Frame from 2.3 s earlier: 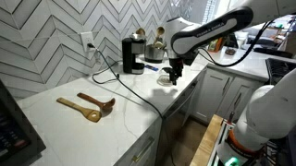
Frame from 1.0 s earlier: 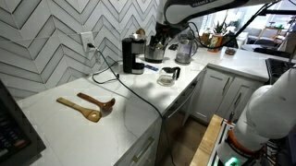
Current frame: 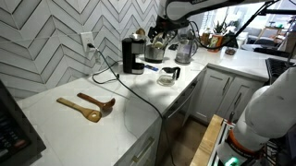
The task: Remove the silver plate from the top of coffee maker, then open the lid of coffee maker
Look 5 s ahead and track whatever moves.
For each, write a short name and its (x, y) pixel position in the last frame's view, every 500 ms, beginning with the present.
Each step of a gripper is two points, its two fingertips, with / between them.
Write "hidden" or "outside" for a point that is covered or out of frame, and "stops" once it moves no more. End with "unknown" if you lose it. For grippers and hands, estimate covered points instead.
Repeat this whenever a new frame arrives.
silver plate: (138, 37) (138, 37) (138, 37) (138, 37) (138, 37) (138, 37) (137, 36) (137, 35) (132, 35) (129, 41) (136, 54)
gripper: (163, 38)/(152, 42) (161, 35)/(149, 34) (159, 35)/(148, 33) (154, 36)/(143, 33) (151, 38)/(141, 36) (147, 40)/(141, 38) (146, 40)/(144, 40) (144, 37)/(144, 37) (140, 36)/(140, 36) (136, 41)/(136, 41) (145, 55)/(144, 55)

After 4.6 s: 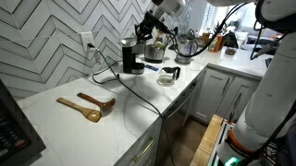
silver plate: (128, 43) (137, 57) (142, 61) (144, 69) (144, 78) (142, 82) (141, 84) stops
gripper: (137, 44)/(136, 43) (147, 58)/(147, 58) (151, 61)/(151, 61) (153, 66)/(152, 66) (153, 78)/(153, 78) (150, 82)/(150, 82) (149, 84)/(149, 84) (149, 84)/(148, 84) (149, 84)/(148, 84) (150, 86)/(148, 86) (150, 86)/(145, 85)

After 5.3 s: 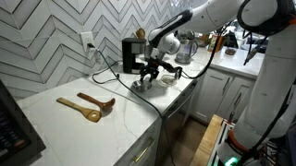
gripper: (149, 84)/(142, 83) (147, 74)/(137, 72) (147, 72)/(137, 71) (145, 58)/(135, 56) (150, 43)/(139, 40) (152, 42)/(141, 39) (161, 35)/(151, 31) (159, 39)/(149, 32) (157, 41)/(148, 33) (153, 41)/(145, 32) (151, 43)/(143, 34)

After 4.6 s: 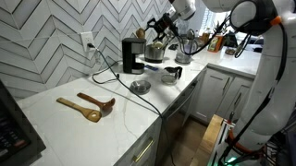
black coffee maker lid: (134, 40) (134, 40) (134, 40) (134, 40) (134, 40) (134, 37) (132, 34) (129, 31) (127, 30) (125, 29) (123, 28)
gripper: (153, 42)/(145, 32) (150, 43)/(142, 34) (147, 42)/(140, 33) (147, 42)/(140, 32) (147, 42)/(140, 32) (144, 36)/(137, 26) (140, 30)/(133, 19) (136, 28)/(128, 18) (134, 26)/(126, 16) (131, 27)/(123, 18) (129, 24)/(121, 16)

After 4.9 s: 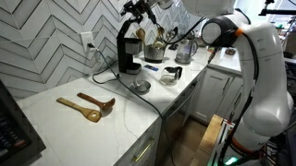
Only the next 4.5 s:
gripper: (129, 24)/(121, 16) (127, 24)/(119, 17) (124, 20)/(116, 14) (122, 20)/(114, 13) (119, 18)/(111, 11) (121, 16)/(113, 9) (124, 13)/(115, 7) (135, 13)/(124, 7) (144, 23)/(132, 17) (150, 25)/(137, 19)

